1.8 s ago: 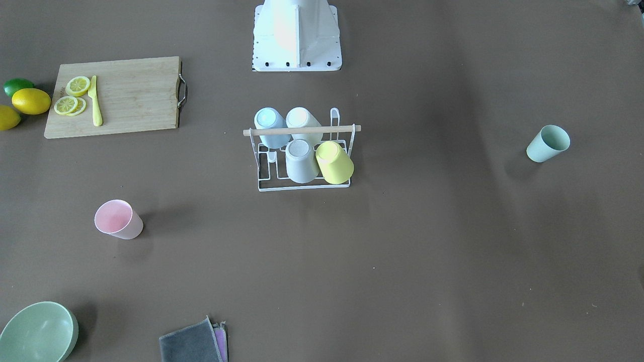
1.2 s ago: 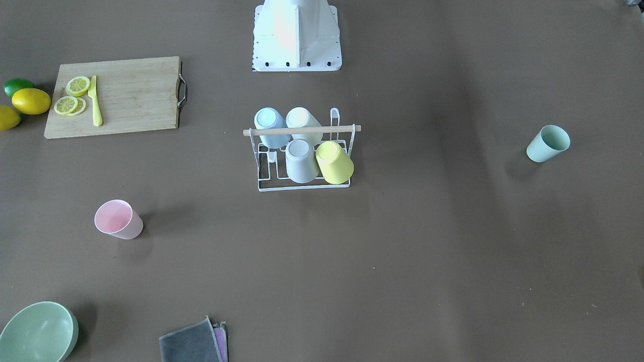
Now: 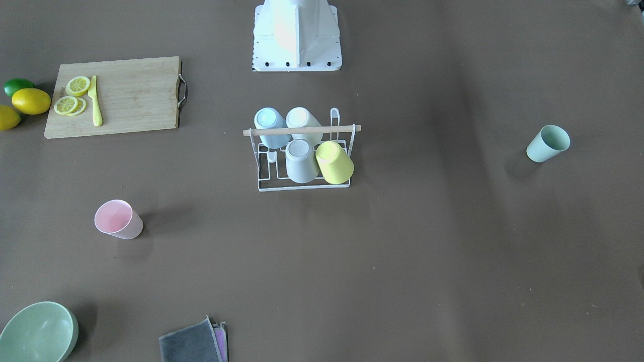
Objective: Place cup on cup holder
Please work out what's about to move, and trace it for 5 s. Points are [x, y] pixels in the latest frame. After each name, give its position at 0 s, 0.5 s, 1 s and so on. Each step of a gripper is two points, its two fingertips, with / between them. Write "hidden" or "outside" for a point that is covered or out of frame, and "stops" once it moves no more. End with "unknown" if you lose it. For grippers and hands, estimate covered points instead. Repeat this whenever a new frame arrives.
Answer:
robot's left gripper: outside outside outside outside outside outside outside outside outside/[608, 165] [604, 177]/[568, 173] [588, 174]/[553, 168]
robot's right gripper: outside outside outside outside [27, 164]/outside [69, 175]/[20, 195] [90, 189]/[45, 214] [111, 202]/[69, 230] [129, 202]/[93, 232] [139, 203]/[111, 235] [141, 203]/[120, 235]

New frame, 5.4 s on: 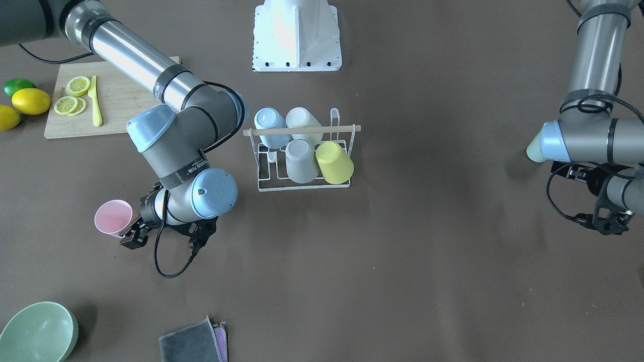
pink cup: [119, 219] [118, 218] [116, 217] [114, 216] [113, 216] [111, 217] [110, 218] [108, 217] [106, 216] stops
robot's left gripper: [590, 171]/[554, 163] [581, 166]/[547, 161] [568, 160]/[535, 158] [560, 156]/[527, 153] [554, 153]/[521, 149] stops
robot's right gripper: [144, 202]/[125, 234] [145, 200]/[127, 232] [140, 200]/[123, 231] [137, 199]/[121, 231] [131, 201]/[116, 234] [127, 204]/[113, 237] [123, 205]/[109, 237] [121, 204]/[109, 236] [118, 203]/[105, 236] stops

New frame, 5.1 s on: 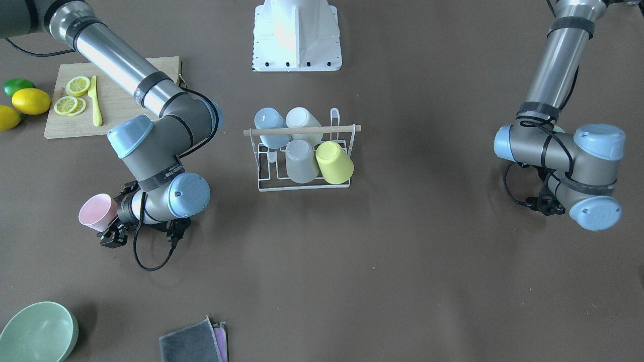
pink cup: [101, 213] [99, 213] [96, 213] [78, 218] [60, 223] [49, 211] [55, 198] [73, 196] [91, 195] [103, 197] [112, 202]
mint green cup: [547, 144] [547, 144] [547, 144] hidden hidden hidden [604, 169] [571, 195] [538, 221] [512, 201] [489, 159]
robot's left gripper: [552, 150]/[520, 145] [551, 150]/[520, 145] [548, 149]/[521, 145] [548, 143]/[525, 140] [574, 137]/[548, 133] [602, 144]/[573, 139] [619, 187]/[588, 176] [604, 232]/[570, 217] [549, 253]/[516, 235] [499, 219]/[473, 196] [482, 174]/[461, 146]
robot's right gripper: [115, 202]/[102, 234] [112, 205]/[102, 231] [107, 208]/[98, 234] [96, 216]/[85, 242] [82, 220]/[68, 248] [63, 200]/[39, 227] [77, 182]/[51, 208] [102, 185]/[77, 211] [117, 181]/[93, 206] [129, 196]/[109, 223] [137, 201]/[119, 231]

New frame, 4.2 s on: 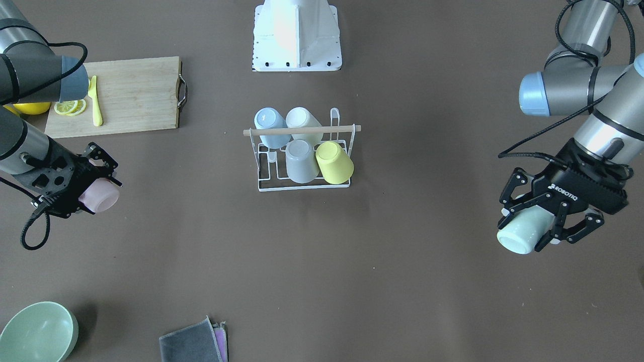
pink cup: [97, 194] [106, 199] [115, 204] [120, 199] [132, 178] [161, 148] [184, 132] [200, 132] [215, 133] [235, 134] [255, 135]
mint green cup: [527, 229] [504, 187] [481, 145] [442, 117] [400, 105] [379, 94] [363, 90] [354, 95] [344, 99] [340, 100] [339, 99]
robot's left gripper: [532, 249]/[500, 229] [492, 204]/[469, 179] [477, 162]/[457, 133] [452, 137]/[429, 108] [398, 119]/[375, 93] [381, 104]/[358, 81] [367, 102]/[344, 81] [354, 105]/[332, 84] [348, 112]/[326, 92] [346, 112]/[324, 92] [342, 110]/[321, 90]
robot's right gripper: [119, 185]/[96, 210] [134, 197]/[114, 225] [139, 202]/[121, 233] [149, 196]/[125, 228] [162, 170]/[138, 205] [191, 136]/[173, 172] [207, 120]/[193, 153] [208, 104]/[197, 136] [235, 117]/[225, 150] [267, 123]/[261, 155] [282, 123]/[278, 153]

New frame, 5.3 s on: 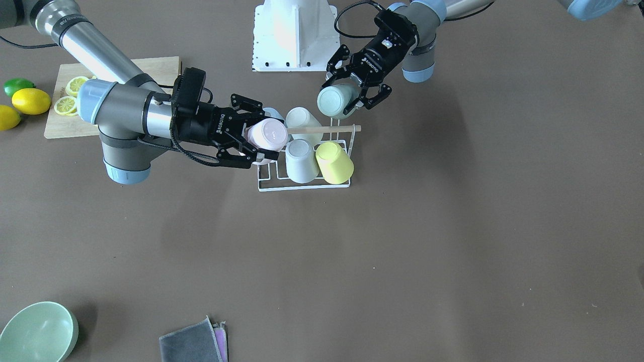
pink cup: [267, 136] [269, 139] [272, 141] [273, 143] [272, 144] [271, 155] [271, 166] stops
mint green cup: [338, 99] [338, 105] [337, 112] [336, 118] stops
robot's left gripper: [343, 111]/[322, 92] [344, 115]/[323, 96] [344, 116]/[323, 97] [352, 118]/[322, 90] [358, 120]/[327, 93] [368, 134]/[337, 106] [386, 155]/[356, 126] [429, 177]/[400, 147] [505, 206]/[470, 181] [574, 203]/[534, 197] [634, 178]/[596, 183]
robot's right gripper: [285, 127]/[280, 156] [291, 135]/[287, 163] [291, 135]/[288, 163] [289, 136]/[286, 163] [289, 136]/[285, 163] [288, 132]/[283, 166] [286, 132]/[280, 169] [274, 148]/[267, 186] [260, 177]/[248, 220] [223, 218]/[201, 261] [170, 262]/[133, 296]

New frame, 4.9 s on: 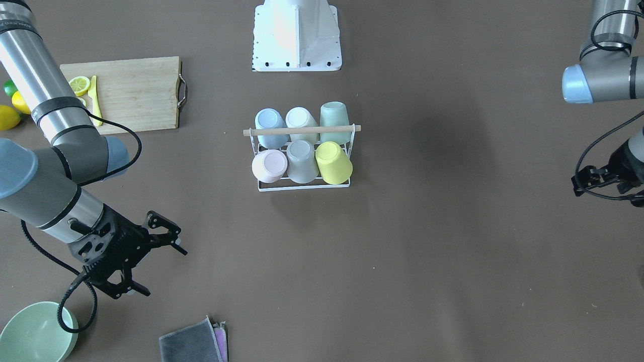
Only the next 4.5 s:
robot's left gripper: [618, 190]/[577, 192] outside/[637, 154] outside outside outside outside outside outside outside outside
robot's right gripper: [183, 255]/[149, 292] [124, 257]/[80, 286] [43, 215]/outside outside outside outside outside outside outside outside

